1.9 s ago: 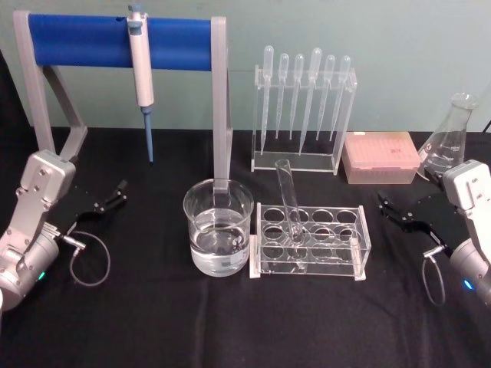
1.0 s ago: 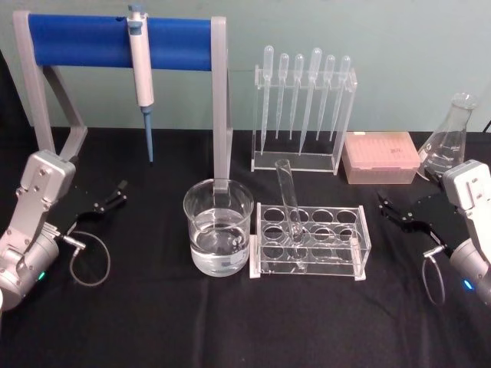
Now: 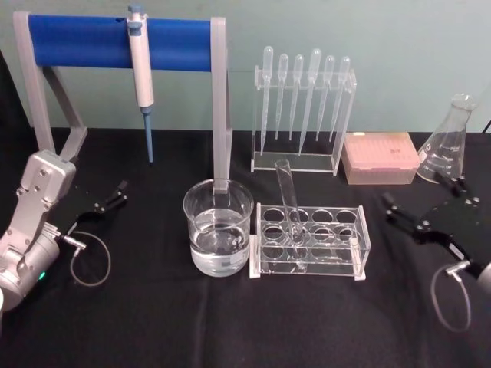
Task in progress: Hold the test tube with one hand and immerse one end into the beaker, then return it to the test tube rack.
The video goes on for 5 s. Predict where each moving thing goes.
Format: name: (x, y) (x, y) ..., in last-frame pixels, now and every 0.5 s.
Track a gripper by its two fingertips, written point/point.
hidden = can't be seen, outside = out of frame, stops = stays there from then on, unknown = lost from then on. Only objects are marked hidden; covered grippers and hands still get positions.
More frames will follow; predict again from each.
clear glass test tube: (292, 215) (292, 215) (293, 215) (293, 215) (295, 208) (300, 192) (304, 175) (307, 166) stops
robot's right gripper: (388, 201)/(436, 176) (295, 208)/(332, 179) (265, 206)/(299, 172) (265, 199)/(287, 176) (274, 189)/(282, 181) (287, 146)/(296, 139) (288, 141)/(298, 133) stops

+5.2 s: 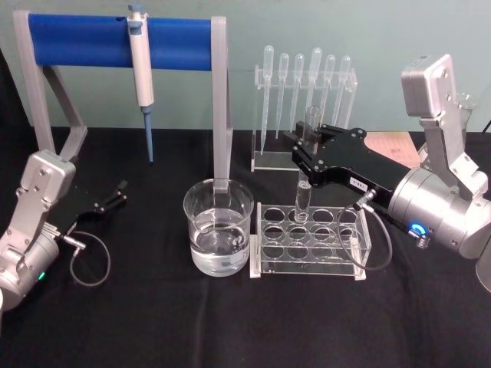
clear glass test tube: (307, 166) (307, 166) (307, 166) (307, 166) (307, 166) (275, 136) (245, 163) (215, 189) (217, 199) stops
robot's right gripper: (288, 141)/(298, 134) (288, 141)/(298, 134) (288, 141)/(298, 134) (288, 141)/(298, 134) (288, 141)/(298, 134) (255, 111)/(265, 103) (200, 124)/(210, 116) (194, 167)/(203, 159) (197, 177)/(206, 169) stops

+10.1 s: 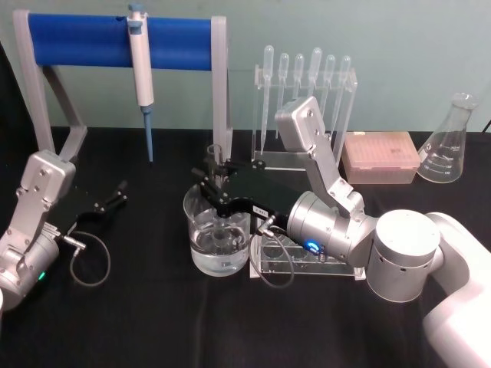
clear glass test tube: (217, 199) (217, 199) (217, 199) (217, 199) (217, 199) (217, 199) (217, 199) (218, 181) (219, 149) (274, 128) (295, 158)
robot's right gripper: (197, 177)/(206, 169) (197, 177)/(206, 169) (197, 177)/(206, 169) (197, 177)/(206, 169) (197, 177)/(206, 169) (197, 177)/(206, 169) (197, 177)/(206, 169) (198, 177)/(206, 169) (193, 128)/(203, 119) (254, 99)/(264, 90) (281, 149)/(291, 141)

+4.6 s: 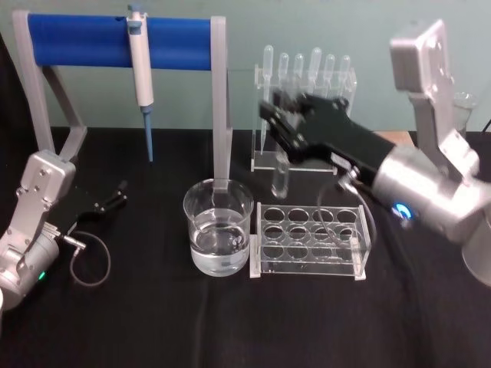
clear glass test tube: (285, 138) (297, 163) (303, 185) (299, 199) (295, 211) (293, 215) stops
robot's right gripper: (265, 113)/(276, 105) (284, 150)/(294, 143) (283, 161)/(293, 153) (279, 177)/(288, 169) (275, 187)/(284, 179) (267, 196)/(289, 177) (291, 220)/(332, 187) (353, 185)/(401, 167) (390, 198)/(441, 186) (388, 211)/(437, 198) (388, 211)/(438, 198)

